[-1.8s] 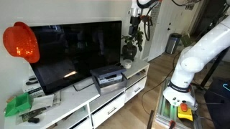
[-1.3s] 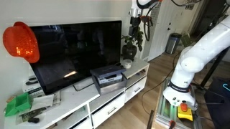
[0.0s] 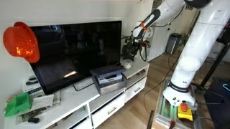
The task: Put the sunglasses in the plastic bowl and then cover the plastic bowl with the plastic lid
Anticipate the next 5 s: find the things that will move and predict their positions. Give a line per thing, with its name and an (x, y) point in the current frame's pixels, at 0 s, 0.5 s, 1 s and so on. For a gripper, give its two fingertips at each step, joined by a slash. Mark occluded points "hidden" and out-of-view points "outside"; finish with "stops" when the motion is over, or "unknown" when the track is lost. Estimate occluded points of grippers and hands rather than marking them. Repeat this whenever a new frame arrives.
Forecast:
gripper: (136, 54)/(133, 57) (135, 62)/(133, 65) (131, 66)/(130, 69) (130, 68)/(128, 70) (127, 69)/(125, 72) (127, 70)/(125, 74) (126, 72)/(126, 75) (125, 71)/(124, 75) (123, 73)/(122, 75) (122, 75)/(122, 75) (126, 72)/(126, 72)

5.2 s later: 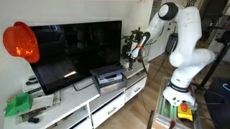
dark sunglasses: (130, 69) (133, 65) (134, 61) (131, 60) (128, 62) (127, 63) stops
gripper: (129, 70)/(129, 70) (133, 64)/(133, 64) (135, 60)/(136, 61) (135, 55)/(136, 56) (131, 57)/(132, 57) (129, 57)/(129, 57) (126, 56)/(130, 58) (127, 54)/(133, 57) (139, 52)/(143, 57) (147, 54)/(149, 58) (146, 54)/(149, 58)

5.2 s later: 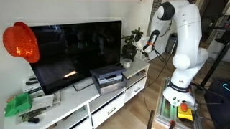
clear plastic lid: (138, 65) (138, 65) (138, 65) (138, 65) (138, 65) (138, 65) (138, 65) (139, 65) (139, 63) (140, 60) (137, 57)
gripper: (147, 55)/(149, 60) (147, 59)/(146, 63) (146, 60)/(144, 64) (146, 62)/(143, 65) (144, 64)/(139, 66) (141, 65)/(137, 66) (139, 66)/(138, 66) (139, 65)/(139, 65) (144, 61)/(144, 61) (145, 57)/(144, 57) (140, 54)/(140, 54)

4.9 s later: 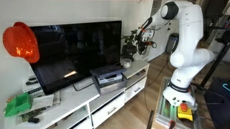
clear plastic lid: (138, 56) (133, 58) (129, 60) stops
gripper: (141, 54)/(141, 54) (135, 57)/(135, 57) (133, 59)/(133, 59) (132, 59)/(132, 59) stops

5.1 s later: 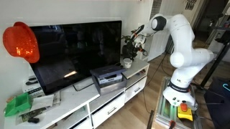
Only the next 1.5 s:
gripper: (132, 60)/(131, 60) (134, 59)/(130, 59) (137, 54)/(133, 54) (143, 47)/(138, 47)

